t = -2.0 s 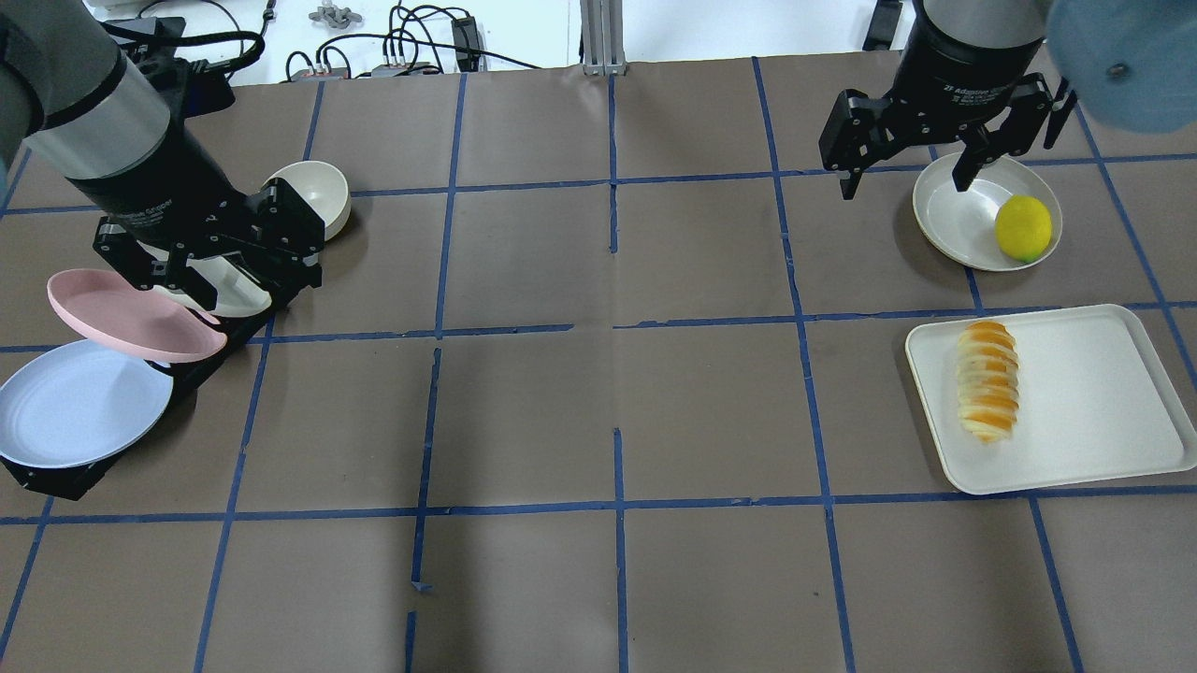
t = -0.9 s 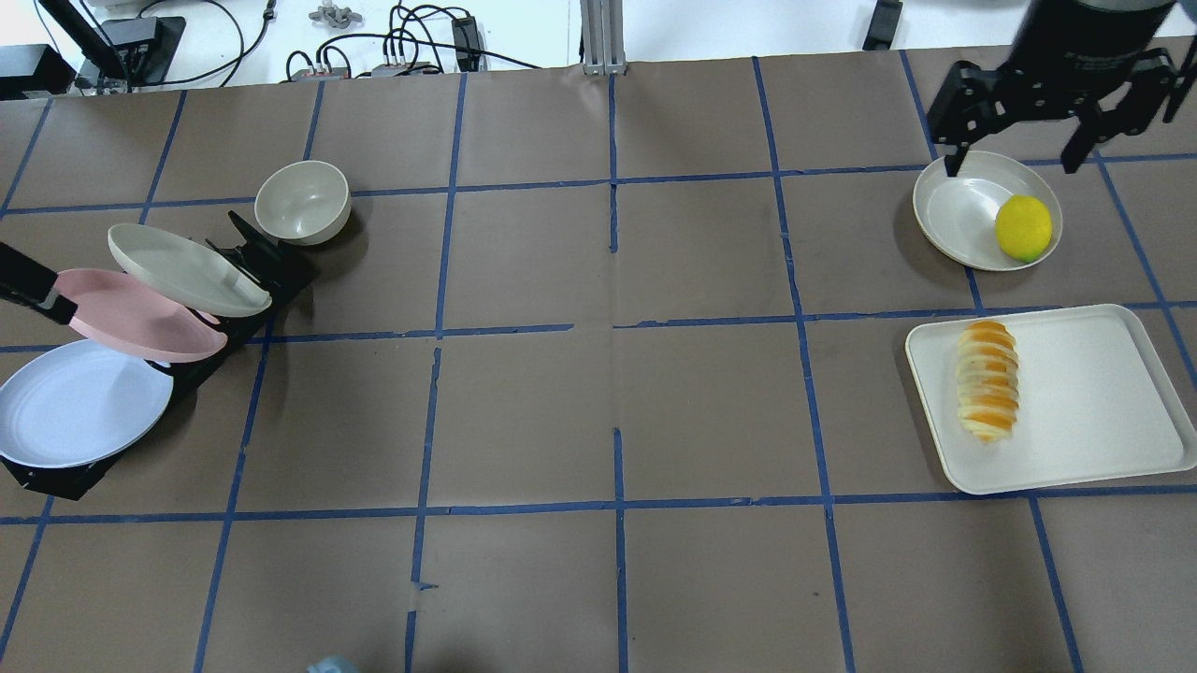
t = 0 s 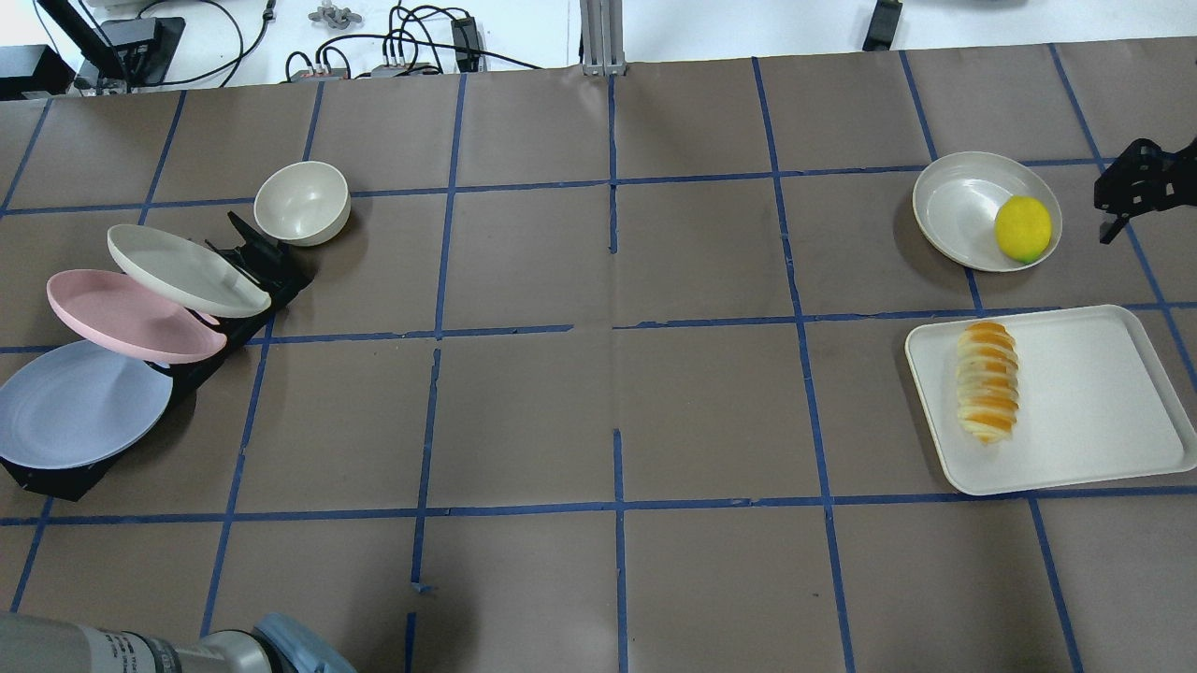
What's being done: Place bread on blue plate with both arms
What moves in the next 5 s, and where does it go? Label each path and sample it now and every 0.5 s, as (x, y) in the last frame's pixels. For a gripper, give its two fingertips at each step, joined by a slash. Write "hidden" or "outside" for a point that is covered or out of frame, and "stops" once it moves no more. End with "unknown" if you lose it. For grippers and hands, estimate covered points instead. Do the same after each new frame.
blue plate: (82, 404) (82, 404) (82, 404) (82, 404) (82, 404) (78, 403) (70, 402) (63, 400) (29, 401) (43, 377) (174, 299)
striped bread roll: (988, 380) (988, 380) (988, 380) (988, 380) (988, 380) (988, 380) (988, 380) (988, 380) (988, 382) (992, 376) (1008, 346)
robot's left gripper: outside outside (35, 334)/(66, 339) (48, 342)/(78, 346) (42, 360)/(73, 365) (35, 375)/(60, 378) (38, 379)/(44, 380) (6, 371)/(9, 371) outside outside (96, 288)/(99, 287)
robot's right gripper: (1106, 235)/outside (1096, 254)/outside (1061, 292)/(1158, 325) (1012, 323)/(1095, 355) (977, 327)/(1050, 354) (962, 334)/(1031, 359) (953, 347)/(1021, 372) (947, 361)/(1018, 387) (952, 358)/(1019, 381) (975, 362)/(994, 367) (1004, 319)/(1012, 321)

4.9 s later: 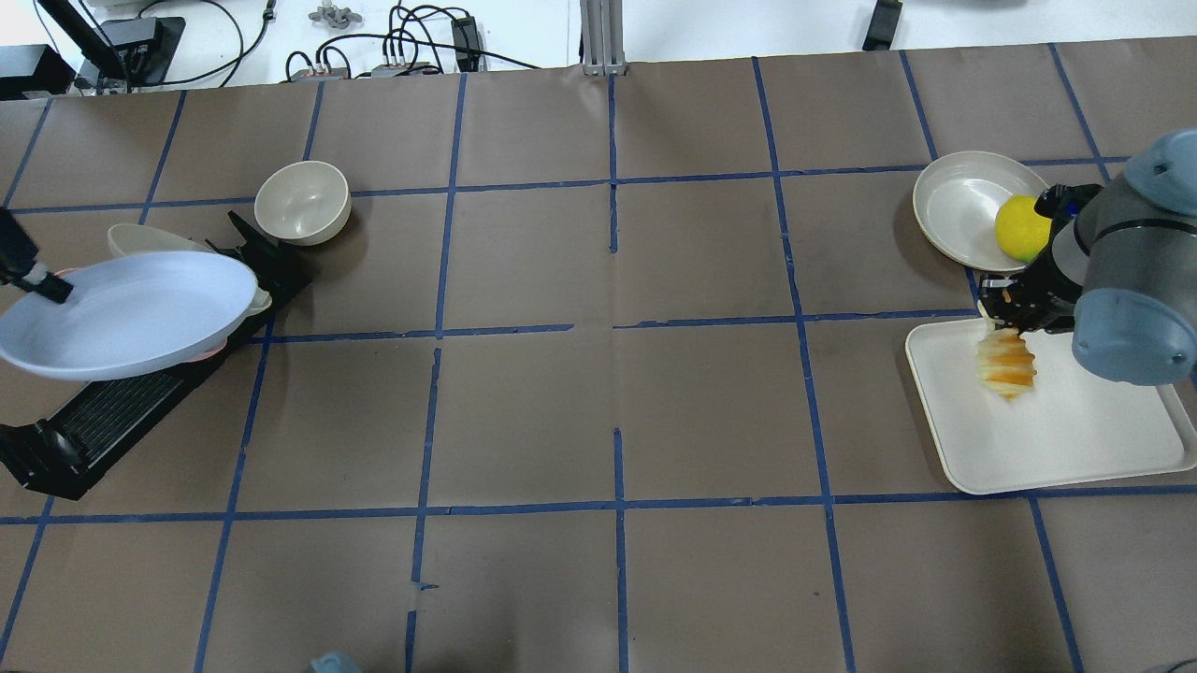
blue plate: (127, 314) (372, 245) (581, 249) (607, 284) (618, 322) (600, 363) stops
striped bread roll: (1006, 355) (1005, 305) (927, 235) (837, 229) (762, 230) (733, 246) (680, 281) (650, 314) (629, 350) (629, 363) (610, 361)
robot's left gripper: (53, 305)/(56, 304) (299, 243)/(303, 241) (490, 250)/(494, 248) (542, 292)/(546, 291) (541, 307)/(548, 306) (492, 304)/(547, 294) (384, 275)/(455, 265) (282, 213)/(373, 205) (271, 243)/(365, 234) (270, 256)/(364, 245) (273, 285)/(370, 266)
robot's right gripper: (998, 330)/(1006, 333) (1006, 274)/(1015, 276) (919, 215)/(928, 215) (794, 205)/(803, 203) (744, 209)/(752, 207) (719, 224)/(727, 222) (654, 258)/(661, 255) (606, 286)/(613, 283) (613, 327)/(620, 324) (617, 340)/(625, 338) (597, 343)/(646, 328)

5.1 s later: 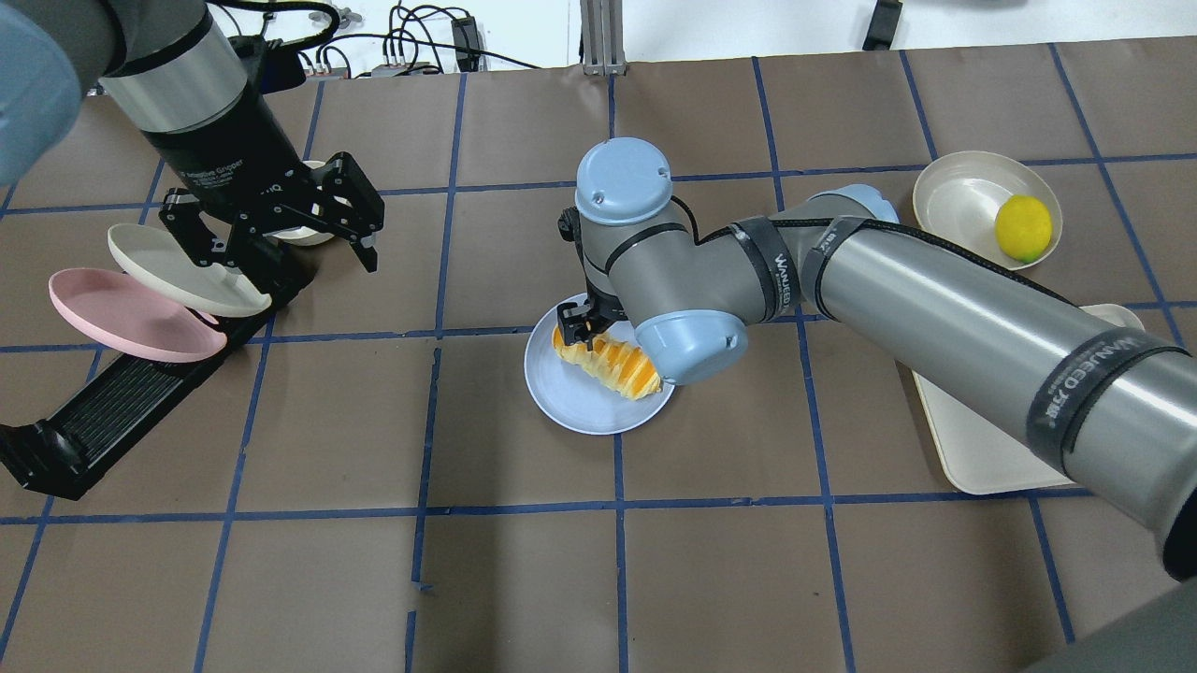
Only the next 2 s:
robot's right gripper: (595, 340)/(649, 323) (639, 273)/(713, 249) (724, 151)/(811, 130) (828, 138)/(928, 130) (830, 159)/(934, 157)

